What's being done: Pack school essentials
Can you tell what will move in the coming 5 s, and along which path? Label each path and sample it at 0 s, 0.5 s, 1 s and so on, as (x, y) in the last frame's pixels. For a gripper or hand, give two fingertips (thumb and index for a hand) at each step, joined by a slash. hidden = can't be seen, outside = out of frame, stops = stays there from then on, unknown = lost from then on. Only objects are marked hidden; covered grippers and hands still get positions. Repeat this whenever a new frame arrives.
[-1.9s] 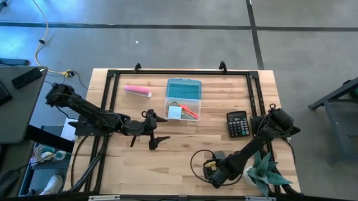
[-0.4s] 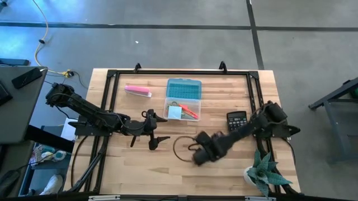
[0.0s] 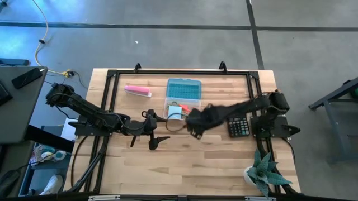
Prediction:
robot's left gripper: (168, 121)/(170, 137) (168, 121)/(170, 137) (168, 121)/(170, 137) (168, 121)/(170, 137) (168, 121)/(170, 137) (168, 121)/(170, 137) (168, 121)/(170, 137) (168, 120)/(170, 135) (168, 119)/(171, 134) (168, 118)/(171, 133) (167, 114)/(172, 128)
robot's right gripper: (197, 127)/(203, 117) (188, 112)/(190, 100) (187, 114)/(187, 103) (188, 116)/(188, 102) (189, 109)/(192, 96) (192, 92)/(197, 79) (207, 79)/(216, 67) (202, 83)/(211, 75) (196, 76)/(204, 70) (196, 75)/(203, 70) (196, 80)/(205, 76)

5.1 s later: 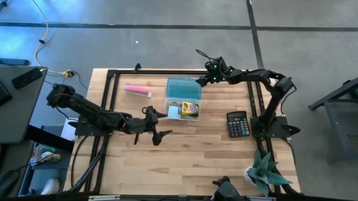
robot's right gripper: (196, 81)/(204, 77) (193, 78)/(200, 75) (193, 79)/(201, 76) (190, 82)/(197, 78) (189, 83)/(195, 80) (189, 84)/(194, 80) (189, 84)/(193, 79) (187, 88)/(190, 82) (186, 93)/(188, 86) (187, 101)/(188, 95) (187, 110)/(189, 102)

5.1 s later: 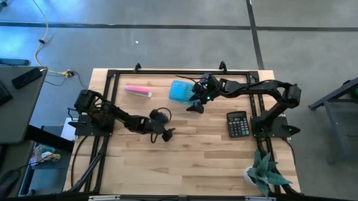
human hand: outside outside outside outside outside outside outside outside outside (49, 166)/(61, 160) (57, 162)/(67, 158)
robot's left gripper: (168, 118)/(175, 129) (177, 105)/(181, 116) (178, 92)/(178, 92) (177, 96)/(177, 96) (177, 103)/(177, 103) (176, 102)/(176, 102) (175, 100)/(175, 100) (170, 104)/(170, 104) (157, 117)/(157, 117) (148, 121)/(148, 121) (142, 121)/(142, 121)
robot's right gripper: (187, 109)/(189, 101) (190, 100)/(195, 93) (194, 96)/(196, 94) (196, 96)/(196, 96) (197, 95)/(197, 95) (197, 97)/(197, 97) (197, 93)/(197, 93) (200, 95)/(200, 95) (205, 108)/(205, 108) (221, 101)/(221, 101) (229, 103)/(229, 103)

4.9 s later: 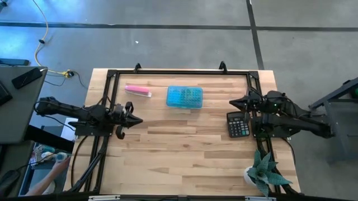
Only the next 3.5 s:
human hand: (57, 161)/(67, 157) (55, 167)/(66, 164) outside outside outside outside outside (1, 180)/(10, 175)

